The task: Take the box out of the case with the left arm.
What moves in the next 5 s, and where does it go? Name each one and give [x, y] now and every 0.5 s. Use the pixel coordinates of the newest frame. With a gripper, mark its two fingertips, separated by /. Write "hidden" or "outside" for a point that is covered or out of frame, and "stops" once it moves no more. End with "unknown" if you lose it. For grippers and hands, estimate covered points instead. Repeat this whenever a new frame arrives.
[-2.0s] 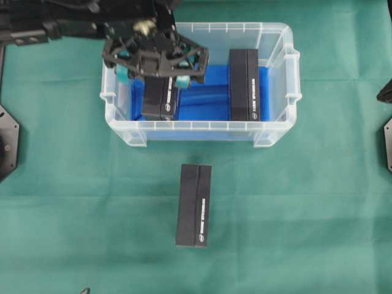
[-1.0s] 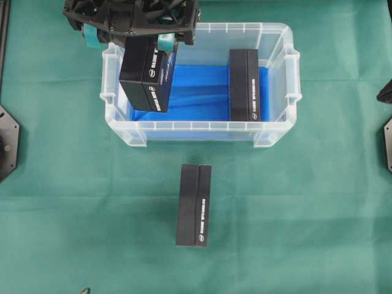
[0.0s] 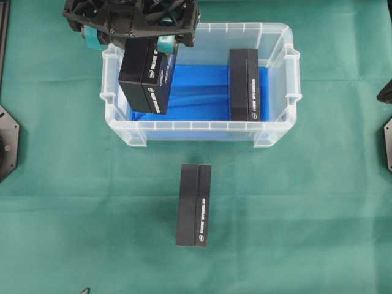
black rectangular box: [150, 59] [150, 59] [151, 68] [144, 121] [135, 168] [131, 188] [135, 197] [140, 205] [138, 205] stops
robot's left gripper: [132, 38]/[166, 43] [132, 38]/[166, 43] [133, 42]/[167, 47] [125, 105]/[161, 111] [111, 172]/[148, 177] [125, 180]/[159, 184] [116, 191]/[146, 194] [126, 200]/[153, 203] [123, 202]/[150, 203] [118, 202]/[161, 206] [118, 200]/[161, 204]

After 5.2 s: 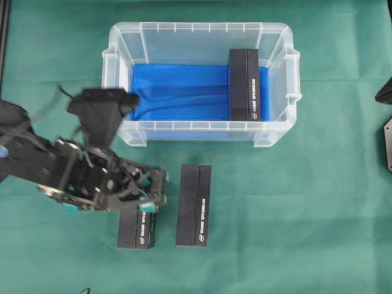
robot's left gripper: [110, 191]/[156, 192] [95, 175]/[146, 178] [68, 179]/[118, 184] [31, 172]/[80, 177] [17, 114]/[67, 117] [9, 62]/[58, 63] [17, 63]/[66, 65] [85, 59]/[134, 63] [166, 55]/[216, 60] [205, 61]/[253, 67] [231, 69]/[278, 76]

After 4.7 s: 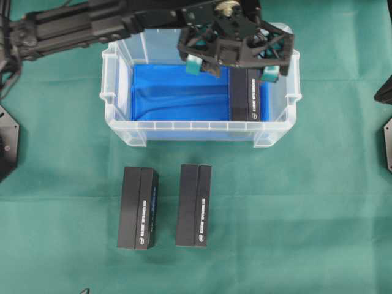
robot's left gripper: [220, 66]/[267, 73] [231, 69]/[277, 76] [229, 69]/[276, 77] [229, 69]/[276, 77] [229, 69]/[276, 76] [227, 73]/[273, 80] [229, 76]/[272, 83] [228, 80]/[270, 87] [229, 86]/[269, 92] [227, 90]/[266, 95] [234, 92]/[260, 95]

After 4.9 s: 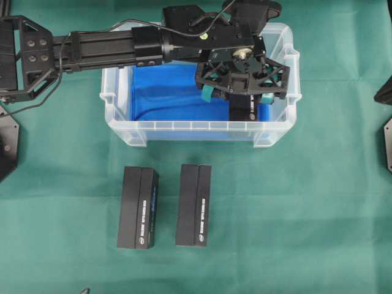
black rectangular box: [243, 86] [243, 86] [243, 81] [243, 75] [243, 71] [244, 72] [244, 73] [244, 73] [244, 76] [245, 79] [250, 145]
robot's left gripper: [233, 92]/[260, 95] [234, 92]/[260, 96] [225, 83]/[253, 88] [231, 61]/[263, 64] [231, 57]/[264, 61] [232, 57]/[265, 61] [232, 58]/[265, 62] [232, 58]/[265, 62] [232, 58]/[265, 62] [232, 59]/[265, 64] [237, 127]/[271, 135]

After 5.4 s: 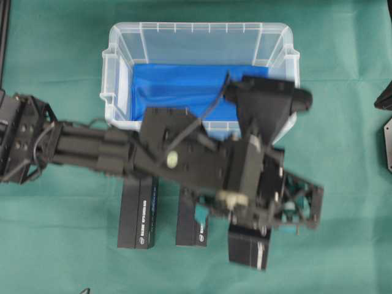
black rectangular box: [254, 209] [253, 214] [241, 212] [234, 212] [234, 212] [231, 213] [236, 216] stops
robot's left gripper: [240, 197]/[276, 204] [237, 205]/[272, 212] [229, 205]/[259, 209] [224, 208]/[252, 210] [223, 207]/[250, 211] [221, 208]/[250, 214] [217, 205]/[259, 213] [223, 194]/[269, 200] [219, 190]/[266, 198] [166, 199]/[213, 211] [58, 202]/[103, 208]
robot's right gripper: [385, 105]/[385, 103] [385, 106]/[385, 103] [385, 106]/[385, 104] [379, 108]/[379, 106] [378, 111]/[378, 109] stops

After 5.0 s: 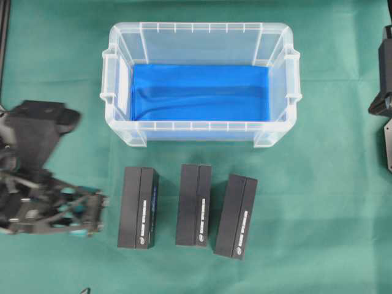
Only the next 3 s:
robot's left gripper: [57, 202]/[102, 208] [37, 196]/[81, 200] [38, 145]/[82, 145] [28, 97]/[73, 95] [27, 84]/[71, 82] stops

